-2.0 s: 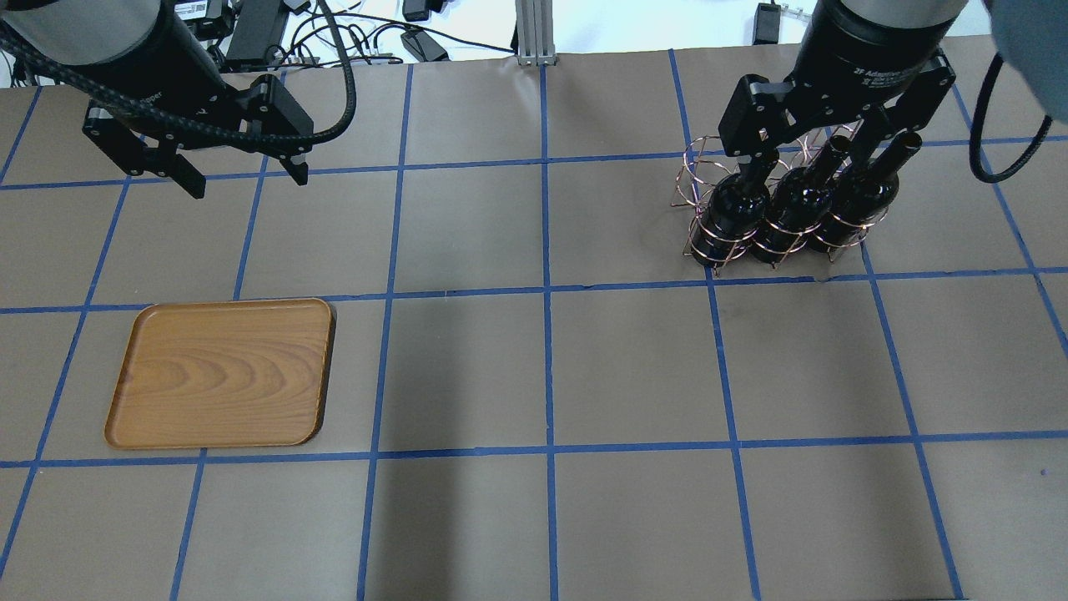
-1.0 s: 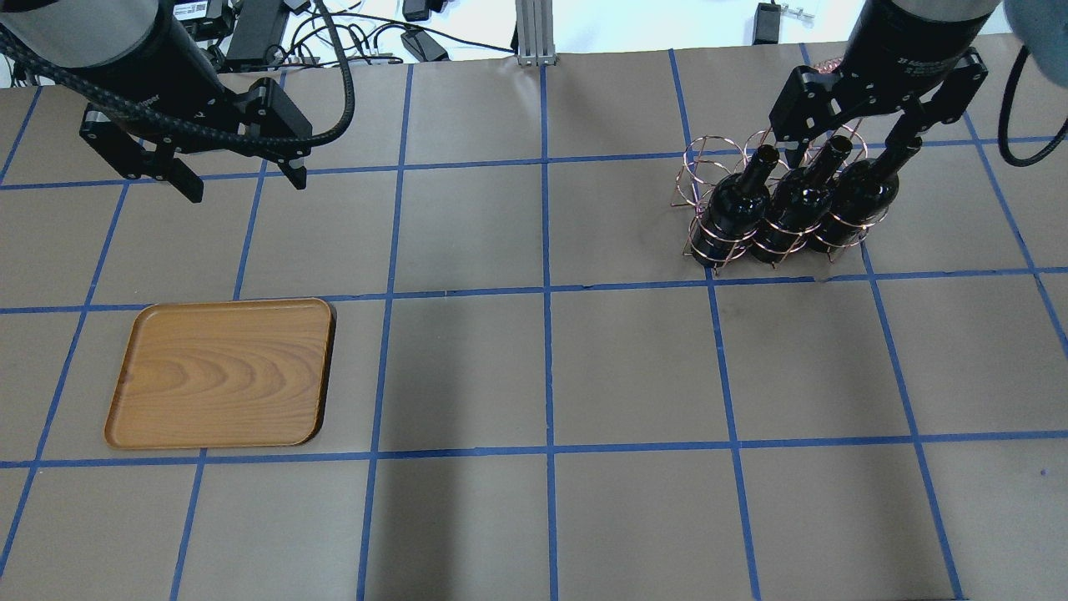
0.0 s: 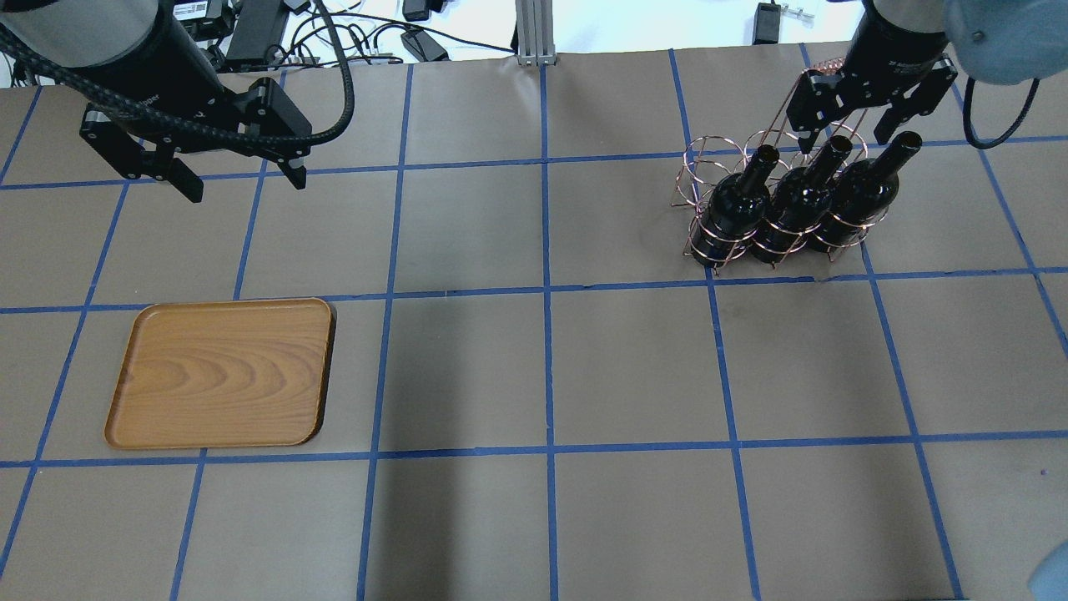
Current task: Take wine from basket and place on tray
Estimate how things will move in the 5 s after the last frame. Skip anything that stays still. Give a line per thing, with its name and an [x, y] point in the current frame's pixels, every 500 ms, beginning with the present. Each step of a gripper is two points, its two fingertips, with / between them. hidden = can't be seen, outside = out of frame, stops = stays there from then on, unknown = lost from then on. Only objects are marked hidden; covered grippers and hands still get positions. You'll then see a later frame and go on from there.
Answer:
dark wine bottle: [798, 202] [798, 202] [798, 202] [798, 201] [799, 196] [801, 191] [831, 169] [757, 205] [642, 244] [559, 276] [529, 288]
robot's right gripper: [805, 145]/[879, 136] [807, 152]/[867, 145] [805, 169]/[856, 163] [802, 171]/[846, 167] [811, 174]/[836, 172] [820, 152]/[846, 149] [865, 104]/[898, 101] [788, 149]/[827, 148] [578, 221]/[611, 222] [521, 244]/[549, 247] [515, 254]/[542, 256]

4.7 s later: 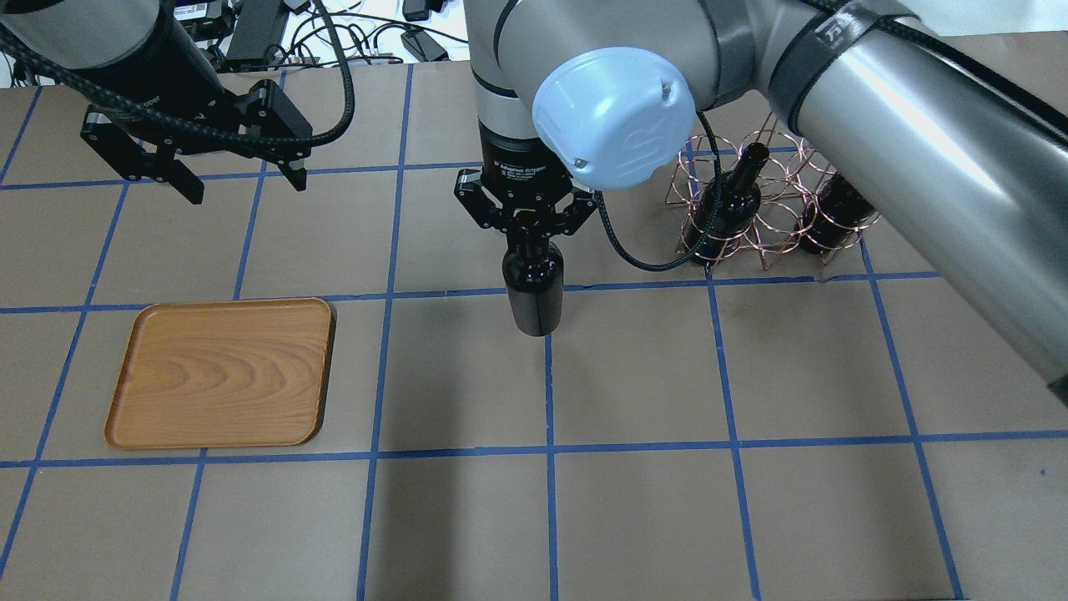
dark wine bottle: [534, 285] [527, 290] [520, 294] [515, 305] [516, 307] [516, 307] [516, 307] [516, 307] [516, 307] [513, 305] [502, 300]
robot's left gripper: [209, 199]/[302, 187] [208, 199]/[302, 187] [208, 200]/[302, 187] [208, 199]/[302, 187] [209, 199]/[302, 187] [210, 199]/[304, 187] [250, 205]/[339, 187] [394, 229]/[476, 214] [464, 258]/[540, 250] [486, 274]/[532, 270] [482, 267]/[509, 265]
robot's right gripper: [516, 248]/[544, 250] [514, 255]/[541, 257] [498, 268]/[524, 270] [497, 280]/[523, 282] [486, 270]/[535, 275] [528, 191]/[611, 188] [739, 138]/[832, 120] [777, 155]/[870, 135] [780, 158]/[873, 138] [796, 159]/[892, 136] [796, 164]/[892, 141]

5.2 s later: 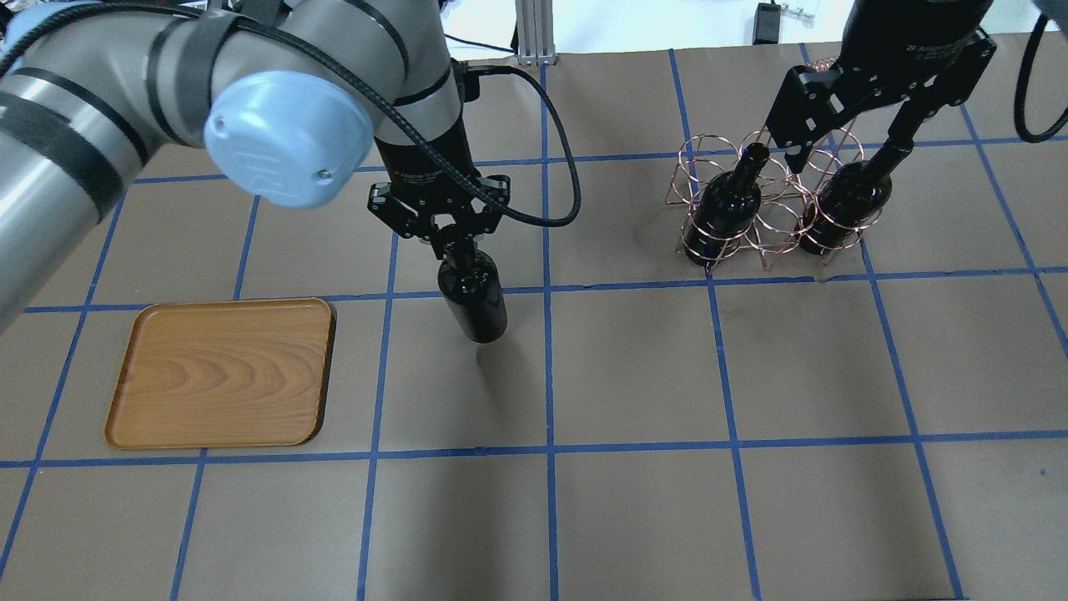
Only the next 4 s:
dark wine bottle: [471, 292] [336, 312] [177, 342] stops
robot's left gripper: [444, 257]/[471, 255] [271, 270]/[300, 269] [114, 304]/[142, 304] [99, 307]/[125, 307] [105, 311]/[135, 311] [57, 287]/[132, 286] [72, 194]/[165, 182] [221, 156]/[311, 139] [247, 151]/[336, 131]

